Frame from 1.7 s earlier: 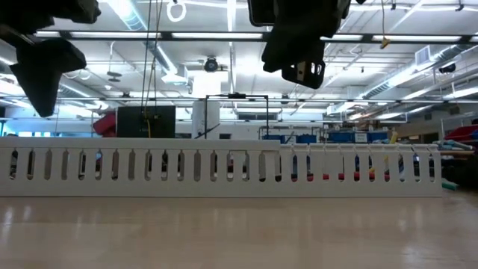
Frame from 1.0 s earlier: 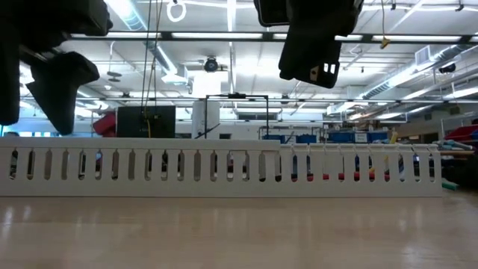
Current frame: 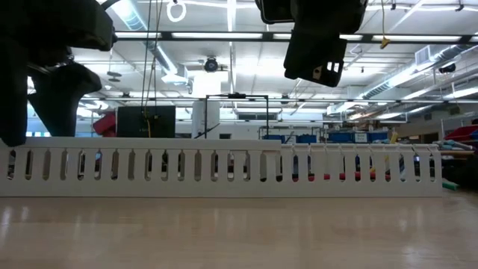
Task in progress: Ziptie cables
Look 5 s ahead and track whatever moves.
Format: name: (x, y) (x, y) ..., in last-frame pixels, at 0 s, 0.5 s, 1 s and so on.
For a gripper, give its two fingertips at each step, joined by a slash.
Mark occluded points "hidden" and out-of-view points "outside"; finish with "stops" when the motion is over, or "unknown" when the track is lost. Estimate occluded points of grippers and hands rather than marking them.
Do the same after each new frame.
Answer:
white slotted cable duct: (217, 168) (217, 168) (216, 168) (214, 168) (215, 168) (219, 167) (218, 167) (213, 167) (211, 167) (212, 152) (212, 156)
robot's left gripper: (67, 147)/(17, 143) (67, 147)/(25, 145) (66, 149)/(25, 147) (68, 148)/(34, 146) (70, 147)/(36, 144) (71, 146)/(37, 143) (73, 146)/(39, 142) (74, 145)/(41, 140) (84, 145)/(57, 140) (93, 141)/(71, 134) (74, 145)/(44, 136)
robot's right gripper: (288, 69)/(288, 76) (331, 96)/(330, 98) (366, 104)/(366, 104) (441, 131)/(441, 131) (467, 162)/(467, 162) (458, 173)/(458, 173) (437, 172)/(437, 172) (429, 169)/(429, 169) (422, 167)/(422, 167) (433, 146)/(433, 146) (389, 107)/(389, 107)

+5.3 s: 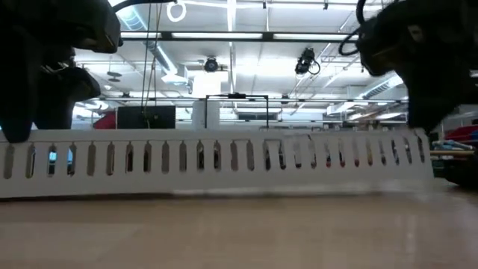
white slotted cable duct: (212, 162) (213, 163) (215, 165) (216, 166) (214, 166) (213, 166) (213, 166) (210, 166) (202, 167) stops
robot's left gripper: (66, 148)/(32, 138) (67, 148)/(34, 139) (72, 146)/(35, 136) (70, 147)/(35, 136) (65, 148)/(28, 136) (71, 146)/(35, 133) (69, 148)/(37, 138) (69, 148)/(37, 137) (66, 149)/(32, 137) (61, 154)/(22, 144) (62, 155)/(26, 145)
robot's right gripper: (412, 139)/(412, 139) (434, 136)/(434, 136) (294, 121)/(294, 121) (287, 138)/(287, 138) (283, 146)/(283, 146) (287, 144)/(287, 144) (357, 138)/(357, 138) (413, 181)/(413, 181) (396, 184)/(396, 184) (359, 188)/(359, 188) (385, 135)/(385, 135)

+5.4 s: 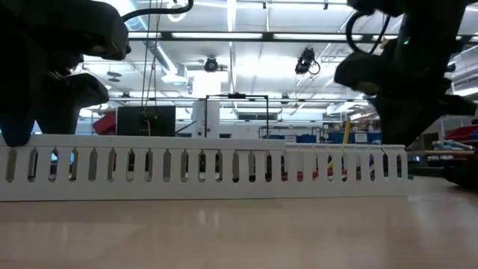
white slotted cable duct: (202, 168) (199, 168) (196, 168) (195, 168) (192, 168) (189, 168) (188, 169) (186, 169) (196, 169) (207, 169) (219, 170)
robot's left gripper: (58, 156)/(17, 146) (54, 157)/(9, 146) (49, 158)/(8, 145) (49, 158)/(7, 146) (52, 157)/(13, 144) (54, 156)/(14, 142) (52, 156)/(9, 141) (58, 169)/(10, 152) (75, 167)/(37, 152) (71, 168)/(27, 154) (76, 167)/(29, 152)
robot's right gripper: (389, 160)/(389, 160) (375, 177)/(375, 177) (385, 169)/(385, 169) (360, 165)/(360, 165) (366, 166)/(366, 166) (379, 170)/(379, 170) (350, 162)/(350, 162) (349, 162)/(349, 162) (354, 127)/(354, 127) (313, 15)/(312, 29) (329, 38)/(312, 88)

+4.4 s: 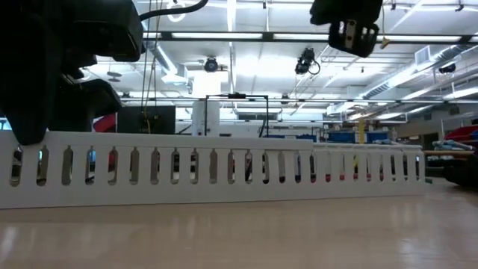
white slotted cable duct: (205, 169) (216, 170) (224, 170) (230, 170) (231, 170) (231, 170) (233, 170) (237, 170) (240, 170) stops
robot's left gripper: (72, 168)/(30, 153) (73, 167)/(25, 152) (77, 166)/(27, 151) (82, 164)/(32, 148) (82, 164)/(33, 147) (83, 164)/(33, 147) (84, 163)/(33, 146) (87, 161)/(36, 143) (90, 159)/(37, 141) (101, 158)/(55, 140) (103, 160)/(63, 143)
robot's right gripper: (310, 19)/(310, 24) (326, 26)/(312, 76) (343, 105)/(317, 138) (342, 132)/(309, 150) (341, 133)/(304, 146) (358, 135)/(319, 149) (352, 137)/(321, 148) (351, 137)/(322, 148) (353, 138)/(324, 150) (352, 137)/(324, 149) (339, 137)/(317, 147)

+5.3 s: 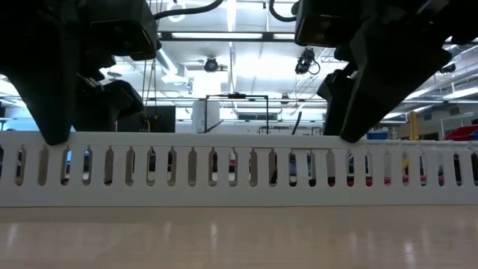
robot's left gripper: (104, 160)/(64, 143) (101, 161)/(60, 144) (100, 161)/(58, 144) (101, 161)/(59, 143) (105, 159)/(64, 141) (118, 158)/(82, 141) (127, 167)/(91, 149) (127, 170)/(94, 153) (123, 172)/(92, 156) (121, 174)/(89, 157) (120, 174)/(87, 157)
robot's right gripper: (353, 146)/(332, 155) (387, 152)/(354, 162) (373, 148)/(345, 158) (364, 148)/(342, 157) (362, 147)/(340, 156) (360, 146)/(339, 156) (365, 147)/(343, 157) (385, 150)/(362, 164) (396, 128)/(367, 146) (474, 146)/(417, 152) outside/(434, 168)

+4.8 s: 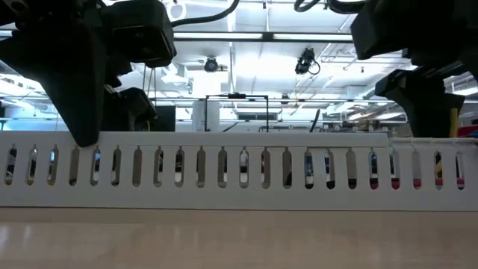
white slotted cable duct: (238, 170) (237, 170) (236, 170) (235, 170) (231, 170) (228, 169) (226, 169) (228, 168) (234, 168) stops
robot's left gripper: (120, 174)/(88, 158) (123, 171)/(89, 151) (127, 169)/(94, 148) (141, 164)/(111, 143) (135, 171)/(112, 152) (128, 175)/(111, 158) (131, 172)/(115, 153) (135, 173)/(123, 156) stops
robot's right gripper: outside/(435, 168) (477, 168)/(428, 168) (462, 166)/(419, 167) (455, 166)/(415, 167) (407, 165)/(384, 165) (389, 164)/(371, 166) (379, 163)/(364, 166) (406, 163)/(387, 169) (438, 131)/(401, 156) (399, 164)/(362, 172) (393, 173)/(367, 175)

